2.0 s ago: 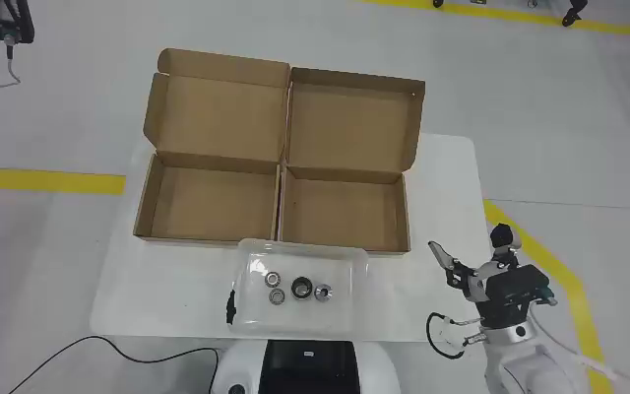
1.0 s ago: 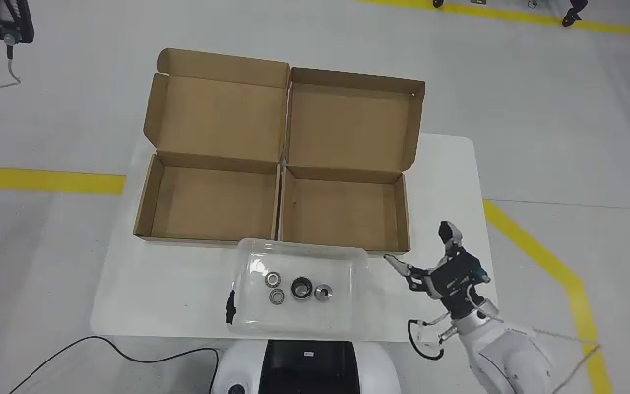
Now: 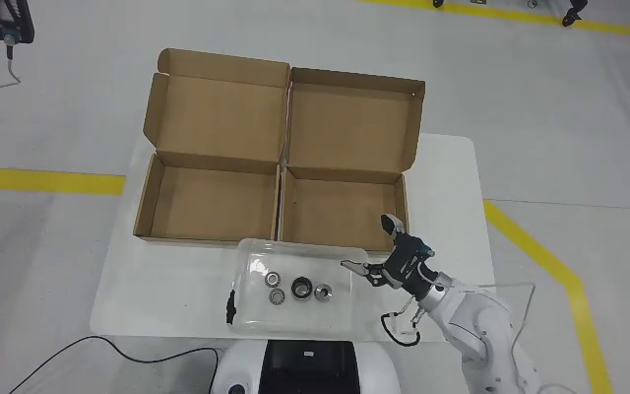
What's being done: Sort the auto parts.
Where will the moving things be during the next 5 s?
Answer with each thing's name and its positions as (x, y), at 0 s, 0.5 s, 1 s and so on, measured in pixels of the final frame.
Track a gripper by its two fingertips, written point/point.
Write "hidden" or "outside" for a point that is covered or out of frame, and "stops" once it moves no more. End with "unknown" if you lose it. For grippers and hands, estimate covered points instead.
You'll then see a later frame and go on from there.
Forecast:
large dark splined sleeve: (302, 288) (302, 288) (302, 288) (302, 288) (302, 288) hidden (289, 280) (280, 262) (268, 226) (269, 156) (279, 123)
robot's right gripper: (341, 268)/(382, 215) (318, 289)/(346, 224) (297, 301)/(307, 243) (298, 315)/(301, 261) (301, 319)/(302, 267) (296, 313)/(298, 270) (290, 302)/(291, 277) (272, 284)/(275, 257) (259, 247)/(265, 214) (256, 191)/(263, 145) (268, 152)/(279, 96)

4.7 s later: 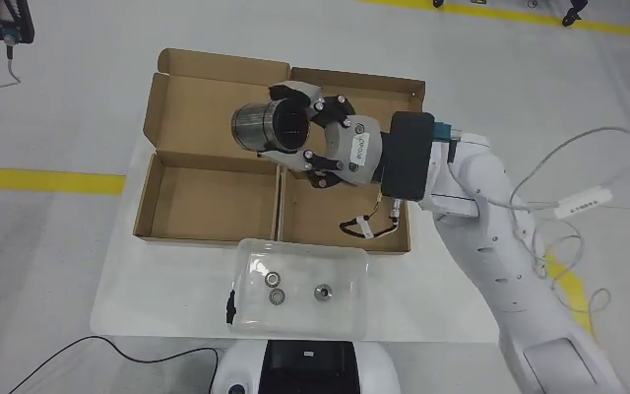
large dark splined sleeve: (270, 126) (285, 121) (326, 122) (319, 135) (313, 149) (310, 165) (314, 185) (317, 206) stops
robot's right gripper: (261, 158)/(270, 105) (279, 152)/(294, 98) (317, 154)/(338, 101) (315, 154)/(334, 104) (290, 164)/(301, 128) (293, 189)/(300, 162) (297, 221)/(302, 196) (306, 220)/(313, 199) (306, 213)/(313, 194) (302, 213)/(309, 194) (303, 221)/(317, 187)

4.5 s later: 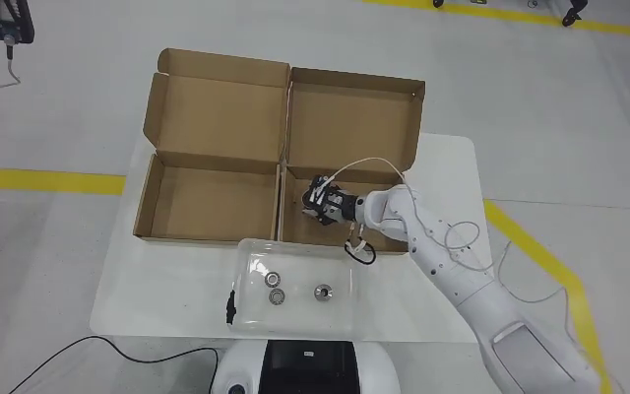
small silver splined sleeve: (323, 293) (323, 293) (323, 293) (323, 293) (323, 293) hidden hidden hidden hidden (281, 248) (266, 202)
robot's right gripper: (302, 213)/(309, 194) (303, 221)/(317, 187) (301, 217)/(320, 170) (300, 249)/(316, 190) (305, 297)/(308, 243) (315, 319)/(319, 266) (320, 317)/(325, 272) (320, 301)/(322, 287) (305, 294)/(306, 282) (276, 260)/(279, 246) (269, 212)/(274, 196)

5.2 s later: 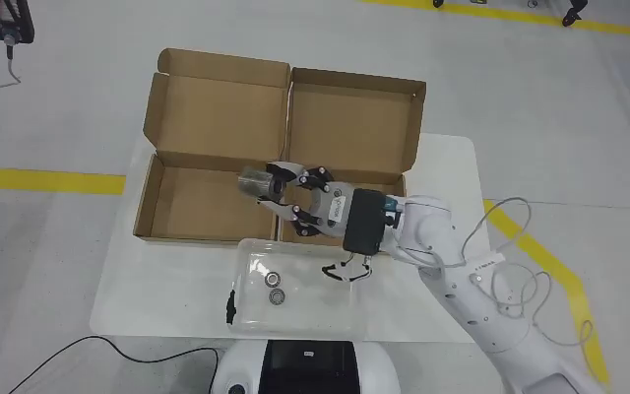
small silver splined sleeve: (260, 184) (251, 152) (257, 150) (273, 168) (294, 187) (333, 207) (348, 218) (346, 219) (344, 219) stops
robot's right gripper: (259, 202)/(264, 183) (246, 169)/(252, 145) (246, 160)/(252, 133) (255, 179)/(261, 157) (289, 199)/(295, 185) (326, 217)/(332, 207) (342, 224)/(348, 216) (339, 225)/(345, 218) (336, 219)/(342, 212) (330, 222)/(346, 204) (308, 240)/(324, 213)

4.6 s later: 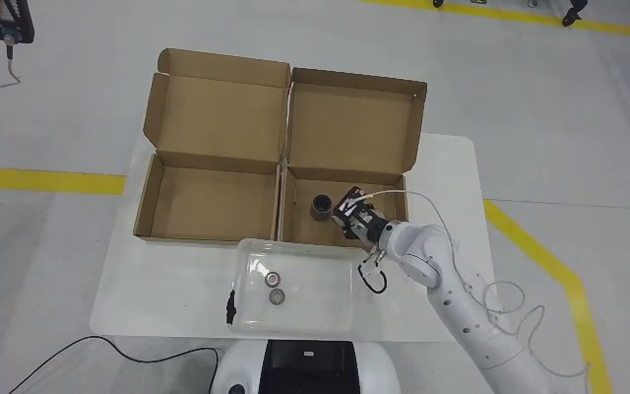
tapered roller bearing: (273, 280) (273, 280) (273, 280) (273, 280) hidden hidden hidden hidden hidden (258, 274) (256, 261)
robot's right gripper: (329, 222)/(345, 203) (299, 249)/(313, 221) (264, 289)/(273, 254) (261, 291)/(270, 255) (261, 293)/(270, 258) (255, 311)/(262, 277) (264, 302)/(274, 270) (263, 299)/(273, 268) (266, 286)/(268, 279) (256, 283)/(259, 276) (249, 280)/(253, 271)

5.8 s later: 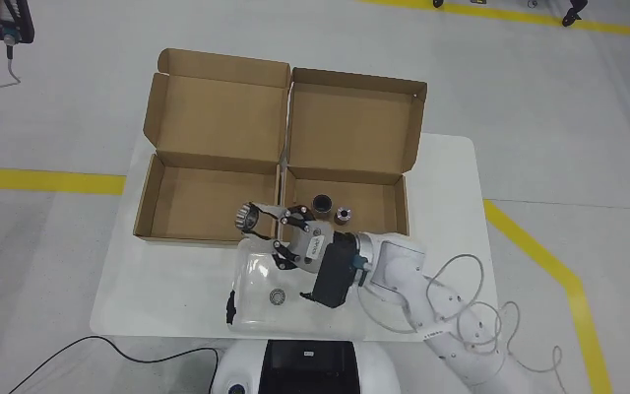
tapered roller bearing: (246, 218) (237, 191) (241, 186) hidden hidden hidden hidden hidden hidden hidden (250, 206)
robot's right gripper: (243, 233)/(247, 221) (233, 208)/(238, 195) (237, 203)/(243, 191) (229, 191)/(233, 181) (232, 191)/(235, 184) (237, 206)/(240, 199) (241, 207)/(245, 196) (237, 212)/(249, 185) (197, 204)/(209, 167) (194, 257)/(199, 208) (226, 299)/(230, 249)

